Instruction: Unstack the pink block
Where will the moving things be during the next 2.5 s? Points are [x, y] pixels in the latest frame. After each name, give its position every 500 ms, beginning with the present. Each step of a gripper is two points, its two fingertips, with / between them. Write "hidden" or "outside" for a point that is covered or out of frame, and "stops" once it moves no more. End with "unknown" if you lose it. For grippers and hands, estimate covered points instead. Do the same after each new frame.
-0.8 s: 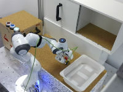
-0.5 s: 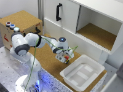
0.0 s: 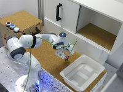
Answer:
gripper: [70, 54]/[64, 50] [71, 53]/[65, 50] [74, 57]/[68, 54] [73, 57]/[69, 55] [71, 58]/[71, 58] [69, 58]/[69, 58]

